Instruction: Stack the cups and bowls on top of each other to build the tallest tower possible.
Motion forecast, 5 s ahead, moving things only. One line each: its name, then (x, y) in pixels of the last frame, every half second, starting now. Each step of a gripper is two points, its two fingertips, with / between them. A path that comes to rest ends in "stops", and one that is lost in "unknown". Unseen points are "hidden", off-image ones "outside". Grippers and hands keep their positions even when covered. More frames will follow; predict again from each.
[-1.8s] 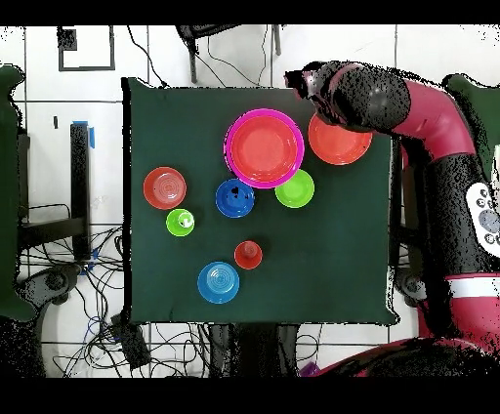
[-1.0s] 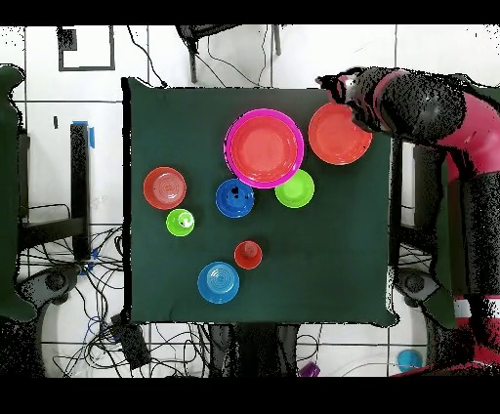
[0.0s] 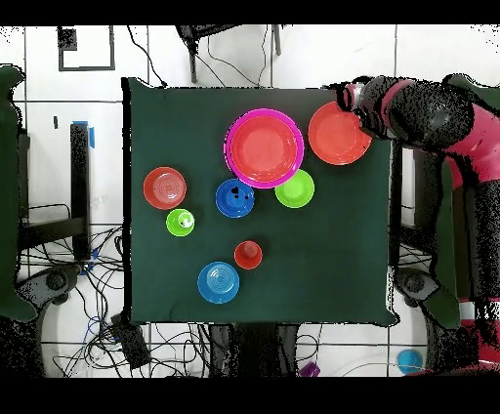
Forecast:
gripper: (342, 85)/(358, 83) (332, 90)/(349, 87) (312, 90)/(328, 86) (287, 91)/(303, 85) (295, 85)/(311, 80) (330, 95)/(347, 92) (339, 101)/(354, 99) (335, 105)/(349, 103) (331, 107)/(346, 104) (325, 114)/(339, 112) (313, 124)/(327, 121)

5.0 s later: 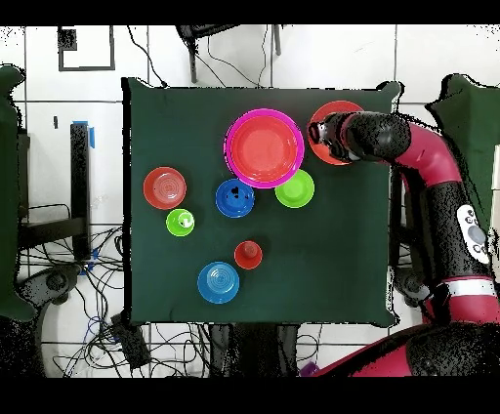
gripper: (310, 126)/(323, 123) (305, 131)/(318, 128) (304, 132)/(317, 129) (300, 136)/(313, 133) (298, 138)/(311, 136) (306, 139)/(318, 136) (308, 142)/(321, 140) (309, 140)/(322, 137) (315, 135)/(319, 134) stops

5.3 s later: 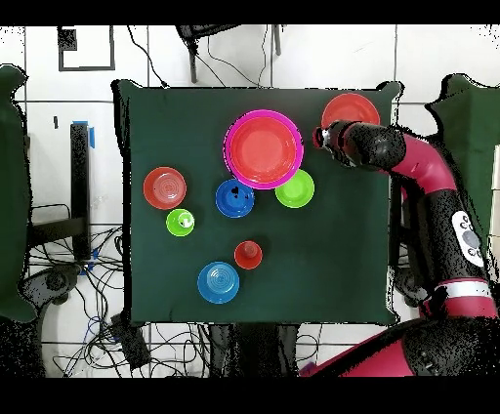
red bowl: (351, 125) (362, 115) (370, 106) (364, 109) (355, 108) (337, 106) (308, 119) (295, 143) (281, 158) (268, 161) (267, 168)
gripper: (323, 128)/(326, 127) (345, 110)/(345, 110) (346, 107)/(346, 107) (336, 116)/(336, 116) (327, 117)/(327, 117) (295, 113)/(295, 113) (272, 130)/(272, 130) (264, 150)/(264, 150) (248, 161)/(248, 161) (233, 163)/(233, 163) (240, 170)/(240, 170)

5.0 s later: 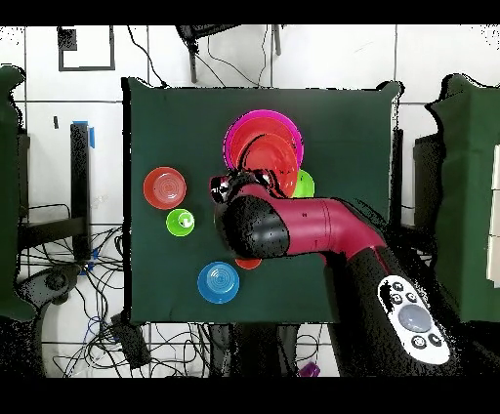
red bowl: (267, 167) (270, 172) (271, 173) (271, 173) (267, 172) (263, 152) (266, 148) stops
gripper: (239, 169)/(239, 169) (240, 175)/(240, 175) (241, 183)/(241, 183) (244, 183)/(244, 183) (241, 186)/(247, 185) (236, 187)/(252, 185) (235, 187)/(251, 185) (238, 181)/(255, 179) (237, 163)/(255, 161) (238, 130)/(258, 129) (224, 93)/(245, 92)

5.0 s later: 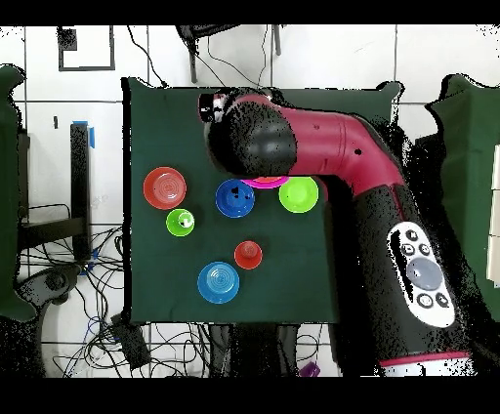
gripper: (223, 91)/(244, 89) (204, 94)/(225, 92) (189, 96)/(209, 95) (202, 99)/(221, 98) (215, 84)/(235, 83) (233, 69)/(254, 69) (268, 80)/(290, 82) (266, 108)/(289, 109) (253, 118)/(275, 118) (259, 133)/(280, 133) (295, 159)/(316, 163)

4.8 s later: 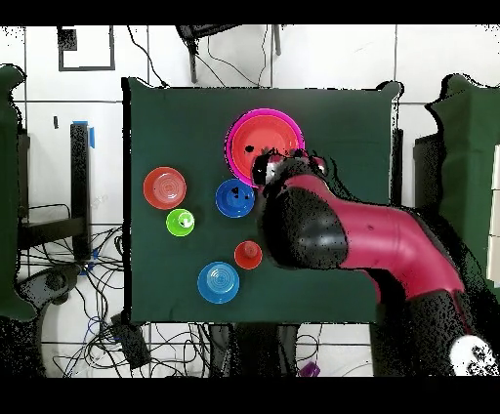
gripper: (284, 154)/(305, 156) (310, 161)/(331, 165) (300, 162)/(322, 163) (291, 170)/(310, 169) (283, 158)/(302, 156) (280, 138)/(298, 136) (265, 137)/(282, 135) (265, 139)/(283, 136) (289, 140)/(311, 139) (294, 141)/(318, 140) (283, 150)/(309, 149)

